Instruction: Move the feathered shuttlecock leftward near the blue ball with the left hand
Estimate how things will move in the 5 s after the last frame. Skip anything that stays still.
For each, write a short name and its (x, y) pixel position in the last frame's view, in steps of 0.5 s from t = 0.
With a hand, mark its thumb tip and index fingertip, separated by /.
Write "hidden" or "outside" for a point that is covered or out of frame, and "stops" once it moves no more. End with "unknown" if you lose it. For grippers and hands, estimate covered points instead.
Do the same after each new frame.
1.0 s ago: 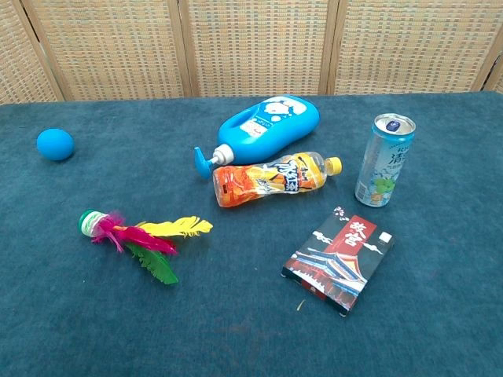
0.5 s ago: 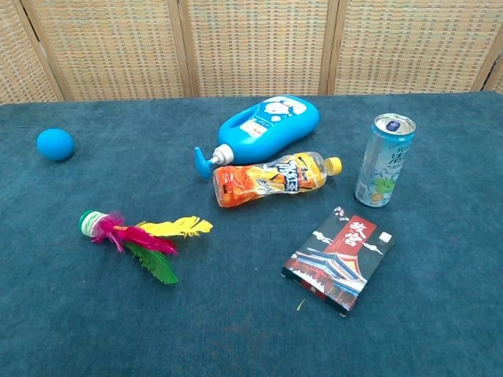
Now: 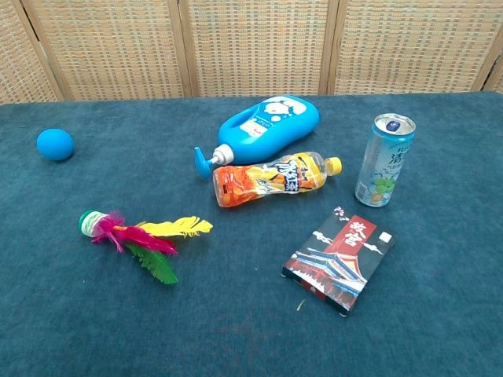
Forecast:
colorful feathered shuttlecock: (141, 238) (141, 238) (141, 238) (141, 238) (141, 238) (141, 238) (139, 231) (115, 204) (65, 176) (26, 179) (37, 180)
left robot hand: outside outside (54, 216)/(84, 175) (100, 236)/(124, 201) (134, 249)/(155, 220) (163, 254)/(172, 240) (162, 240)/(164, 230) (128, 197)/(126, 188) (67, 149)/(60, 141) (23, 138)/(14, 132) (29, 142)/(19, 137)

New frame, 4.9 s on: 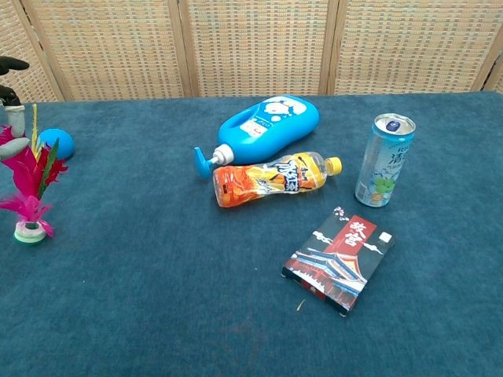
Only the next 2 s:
colorful feathered shuttlecock: (31, 179) (63, 181) stops
left robot hand: (28, 141)/(18, 136) (31, 147)/(24, 141) (17, 148)/(10, 70) (9, 148)/(2, 27) outside

